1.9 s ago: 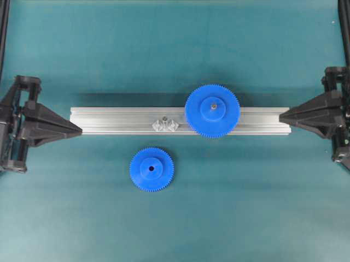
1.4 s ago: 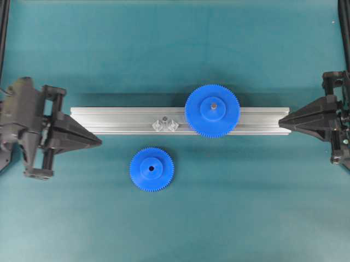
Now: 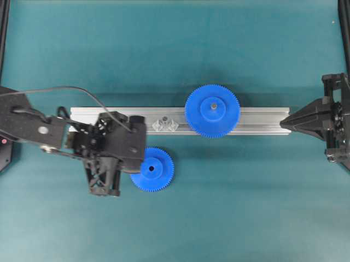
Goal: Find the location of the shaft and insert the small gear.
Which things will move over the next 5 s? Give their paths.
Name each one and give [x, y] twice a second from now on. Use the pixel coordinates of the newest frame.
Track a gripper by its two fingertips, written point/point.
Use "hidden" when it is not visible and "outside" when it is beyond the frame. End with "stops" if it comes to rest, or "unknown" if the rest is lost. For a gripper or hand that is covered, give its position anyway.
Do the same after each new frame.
small blue gear: [151, 169] [151, 169] [151, 169] [151, 169] [151, 169] [152, 169] [152, 169] [152, 169] [152, 169] [153, 166] [155, 163]
left gripper: [118, 146]/[115, 166] [139, 151]/[135, 177] [147, 153]/[142, 181] [150, 154]/[146, 182] [153, 155]/[149, 183] [153, 157]/[150, 181] [154, 158]/[150, 180] [153, 158]/[150, 180] [153, 158]/[150, 180] [155, 155]/[151, 177] [157, 152]/[153, 174]

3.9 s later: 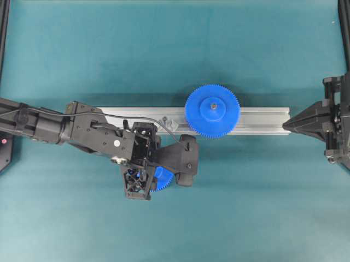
small blue gear: [151, 169] [153, 166] [155, 163] [158, 158] [167, 142] [167, 133] [168, 125] [168, 120] [166, 119] stops
left gripper: [153, 159]/[150, 180] [155, 155]/[151, 177] [157, 152]/[153, 174] [160, 146]/[155, 169] [168, 131]/[164, 153] [168, 121]/[165, 144] [169, 113]/[166, 136] [169, 109]/[167, 131] [166, 107]/[165, 130] stops

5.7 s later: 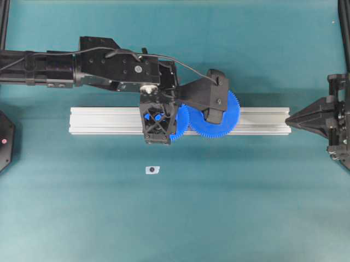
left gripper: [167, 106]/[166, 128] [170, 107]/[169, 130] [169, 106]/[168, 131] [166, 103]/[165, 132] [161, 100]/[160, 130] [158, 100]/[157, 130] stops

